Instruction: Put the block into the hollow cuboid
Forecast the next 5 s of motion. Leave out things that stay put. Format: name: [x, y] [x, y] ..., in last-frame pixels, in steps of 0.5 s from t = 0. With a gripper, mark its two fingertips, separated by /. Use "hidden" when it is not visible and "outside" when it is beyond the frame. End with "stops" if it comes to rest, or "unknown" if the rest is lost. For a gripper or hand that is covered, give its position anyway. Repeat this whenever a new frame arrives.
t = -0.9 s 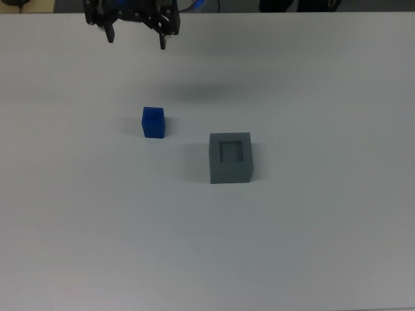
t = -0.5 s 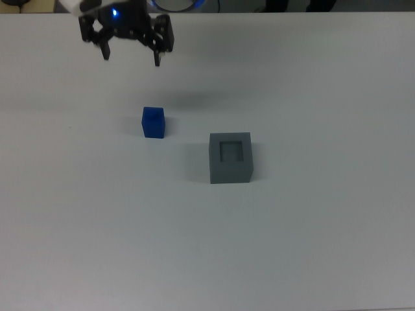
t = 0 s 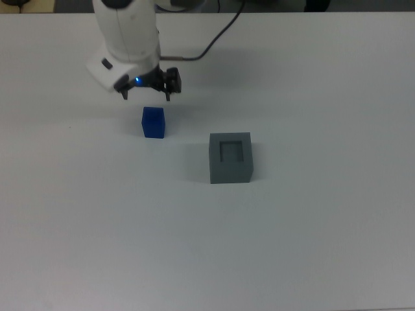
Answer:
blue block: [154, 122] [154, 122] [159, 122] [180, 119] [209, 135] [223, 146] [229, 145] stops
gripper: [129, 97]/[168, 98] [136, 118]/[169, 121] [146, 117]/[166, 119] [152, 106]/[175, 107] [205, 134]/[227, 132] [211, 140]/[234, 139] [221, 138]/[243, 139] [224, 137]/[247, 139] [221, 138]/[242, 139] [215, 137]/[248, 138] [178, 100]/[222, 107]

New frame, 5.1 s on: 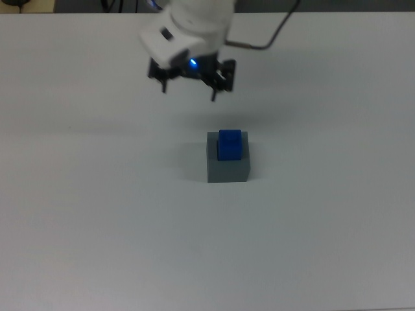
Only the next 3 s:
gripper: [167, 89]/[211, 97] [110, 47]/[157, 59] [94, 28]/[143, 38] [95, 31]/[144, 40] stops

